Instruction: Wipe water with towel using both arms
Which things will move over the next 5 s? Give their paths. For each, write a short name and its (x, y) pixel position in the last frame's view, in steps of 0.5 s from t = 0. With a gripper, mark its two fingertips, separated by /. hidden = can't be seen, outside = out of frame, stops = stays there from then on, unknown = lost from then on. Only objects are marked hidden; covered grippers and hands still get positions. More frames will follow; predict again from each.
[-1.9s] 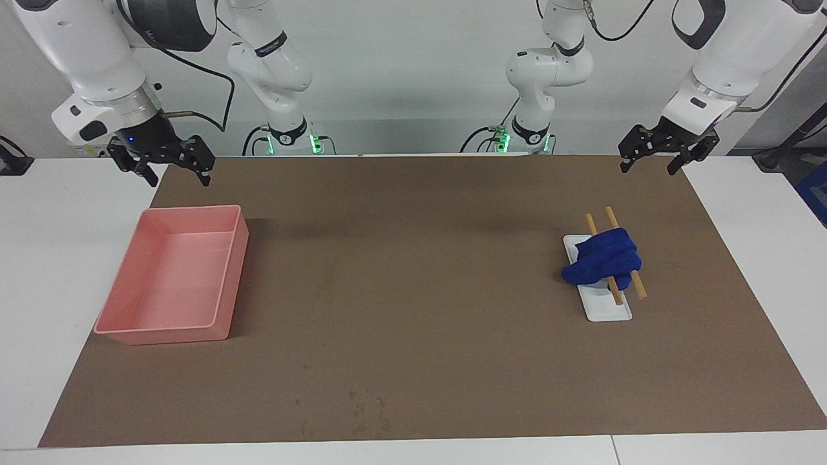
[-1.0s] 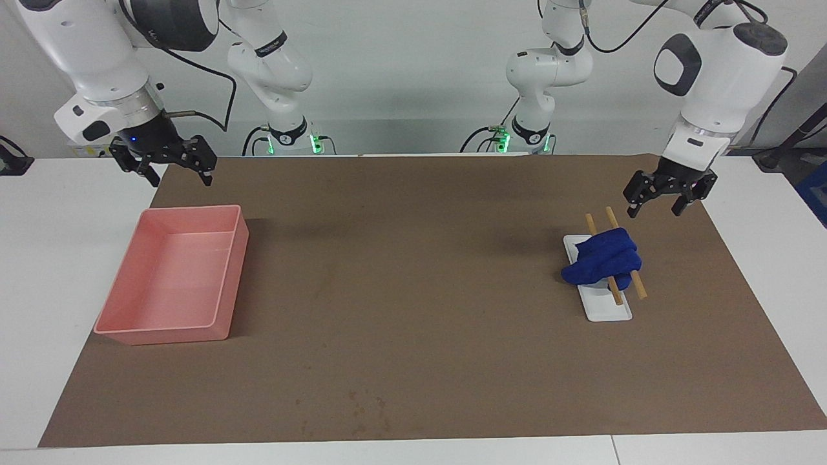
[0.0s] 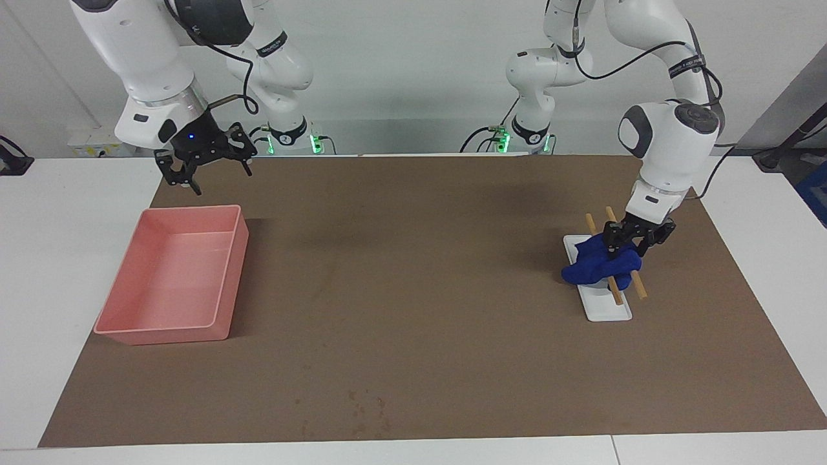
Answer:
blue towel: (603, 261) (603, 260) (605, 258) (605, 258) (605, 261) (606, 260) (601, 258) (574, 245) (523, 219) (481, 204) (472, 200)
robot's left gripper: (616, 257)/(640, 254) (624, 257)/(635, 256) (637, 251)/(639, 251) (639, 251)/(641, 251) (622, 258)/(651, 254) (633, 258)/(637, 258) (628, 250)/(630, 249) (598, 233)/(598, 231) (550, 200)/(549, 198) (497, 179)/(497, 177) (489, 169)/(488, 166)
robot's right gripper: (204, 190)/(250, 173) (224, 187)/(271, 179) (272, 193)/(311, 194) (329, 190)/(356, 200) (374, 185)/(389, 203) (421, 181)/(425, 201) (443, 190)/(445, 210) (468, 187)/(472, 207) (476, 182)/(482, 201) (478, 181)/(484, 199) (481, 190)/(486, 199)

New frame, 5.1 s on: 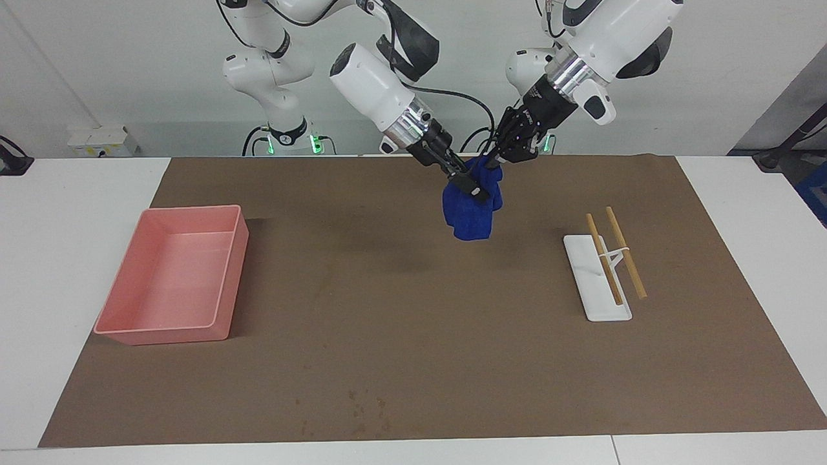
blue towel: (472, 200) (456, 201) (378, 209) (344, 236) (320, 267) (322, 291) (322, 291) (331, 277) (345, 257) (362, 235) (383, 214)
robot's left gripper: (489, 168)/(488, 166) (498, 175)/(495, 164) (536, 187)/(544, 170) (577, 190)/(611, 182) (605, 191)/(647, 188) (593, 192)/(635, 190) (603, 191)/(645, 188) (607, 184)/(650, 182) stops
robot's right gripper: (482, 193)/(485, 199) (464, 196)/(469, 198) (387, 200)/(394, 200) (330, 217)/(338, 215) (313, 253)/(319, 250) (311, 283)/(317, 280) (316, 278)/(322, 275) (329, 265)/(336, 263) (348, 246)/(354, 244) (365, 222)/(371, 221) (391, 206)/(397, 207)

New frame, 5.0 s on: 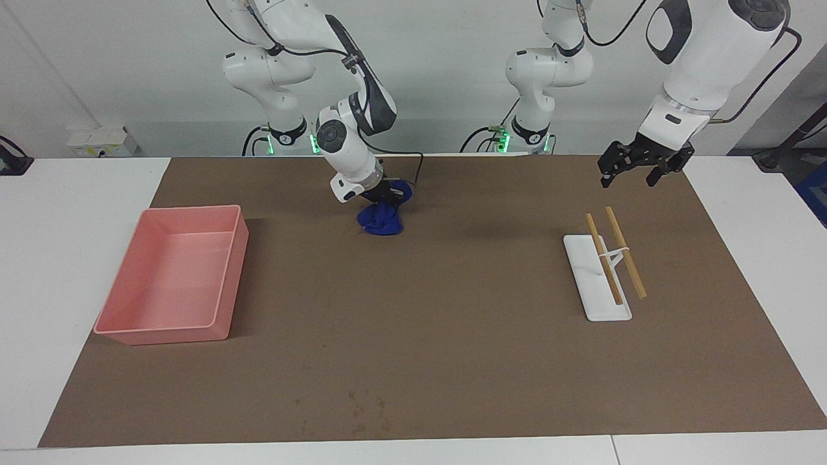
blue towel: (384, 213) (368, 225) (336, 245) (309, 254) (326, 242) (352, 227) (364, 223) (342, 236) (295, 252) (256, 246) (212, 247)
robot's right gripper: (391, 206)/(397, 207) (368, 216)/(374, 214) (325, 237)/(331, 235) (298, 247)/(304, 245) (312, 238)/(319, 237) (365, 215)/(371, 215) (371, 211)/(377, 211) (326, 234)/(332, 232) (296, 240)/(303, 237) (250, 224)/(258, 221) (200, 231)/(209, 228)

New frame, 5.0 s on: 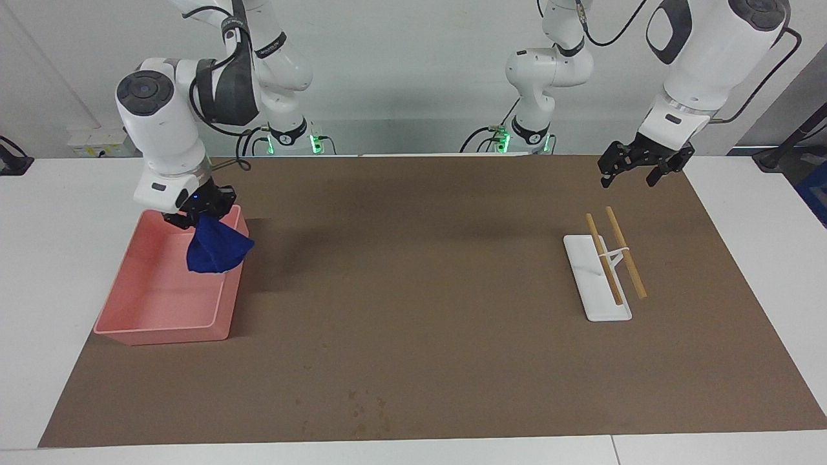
blue towel: (217, 245) (158, 269) (178, 285) (190, 282) stops
robot's right gripper: (207, 229)/(215, 226) (147, 252)/(156, 249) (168, 272)/(176, 269) (162, 274)/(187, 266) (133, 273)/(181, 259) (175, 226)/(224, 213) (195, 187)/(243, 177) (202, 181)/(250, 170) (195, 181)/(244, 171) (195, 187)/(244, 178) (202, 186)/(251, 177)

